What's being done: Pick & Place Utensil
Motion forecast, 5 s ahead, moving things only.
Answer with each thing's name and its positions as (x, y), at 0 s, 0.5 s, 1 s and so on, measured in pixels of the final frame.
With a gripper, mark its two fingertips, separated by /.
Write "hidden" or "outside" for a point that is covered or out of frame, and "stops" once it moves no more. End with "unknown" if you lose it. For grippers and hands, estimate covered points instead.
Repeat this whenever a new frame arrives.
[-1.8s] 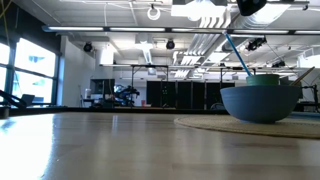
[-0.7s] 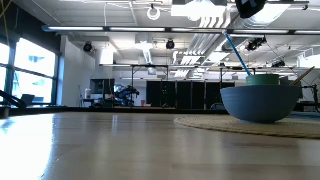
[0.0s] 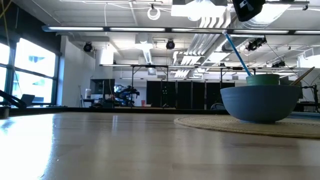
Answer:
wooden fork: hidden hidden hidden hidden hidden hidden (11, 123) (21, 123) (24, 123) (33, 122) (36, 122)
robot's left gripper: outside outside outside outside outside outside (13, 110)/(21, 111) (23, 117)/(32, 117) (26, 125)/(32, 126) (37, 120)/(38, 120) (36, 125)/(43, 127)

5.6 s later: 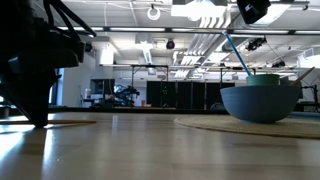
wooden fork: (39, 122) (66, 103) (118, 62) (134, 47) (142, 39) (157, 39) (178, 43) (199, 47) (227, 46) (247, 47) (246, 57)
robot's left gripper: (37, 130)/(39, 130) (64, 115)/(65, 115) (132, 46)/(133, 46) (155, 30)/(156, 30) (157, 27)/(158, 27) (157, 26)/(158, 27) (158, 27)/(160, 28) (147, 1)/(157, 2) outside/(154, 1) (159, 16)/(167, 18) (157, 23)/(163, 26)
robot's right gripper: outside outside (217, 10)/(214, 23) (181, 6)/(183, 19) outside/(175, 7) outside/(174, 4) (174, 5)/(174, 6) (187, 19)/(187, 19) outside (220, 20)/(220, 20) (216, 28)/(216, 28)

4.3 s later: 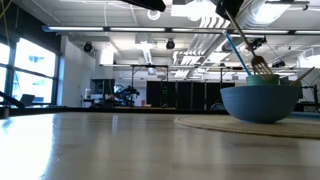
wooden fork: (247, 43) (246, 53) (242, 59) (238, 64) (244, 80) (240, 85) (237, 85) (238, 86) (239, 87) (235, 89) (233, 91)
wooden-handled utensil: (286, 89) (286, 89) (286, 89) (286, 89) (286, 89) (286, 89) (284, 90) (282, 90) (279, 91) stops
robot's left gripper: (156, 9)/(164, 11) (160, 18)/(168, 20) (149, 30)/(155, 34) (144, 35)/(150, 39) (144, 36)/(150, 40) (144, 36)/(150, 40) (144, 36)/(149, 40) (144, 36)/(150, 40) (143, 37)/(149, 40) (143, 37)/(149, 41) (142, 39)/(147, 43)
robot's right gripper: (222, 9)/(222, 9) (214, 22)/(214, 22) (208, 32)/(208, 32) (204, 33)/(204, 34) (211, 57)/(211, 57) (207, 61)/(207, 62) (205, 63)/(204, 64) (203, 66)/(203, 67) (203, 67)/(202, 68) (202, 67)/(202, 69) (203, 62)/(202, 65)

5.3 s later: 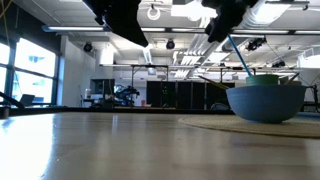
robot's left gripper: (142, 42)/(147, 46) (175, 41)/(180, 39) (161, 55)/(165, 55) (151, 63)/(155, 61) (137, 71)/(140, 69) (122, 71)/(124, 69) (109, 60)/(109, 56) (88, 48)/(82, 43) (88, 50)/(88, 49) (84, 48)/(84, 48) (84, 49)/(84, 48)
robot's right gripper: (210, 40)/(209, 42) (243, 4)/(242, 4) (260, 2)/(259, 2) (265, 17)/(264, 17) (267, 21)/(267, 21) (261, 31)/(261, 32) (254, 30)/(254, 30) (255, 32)/(255, 32) stops

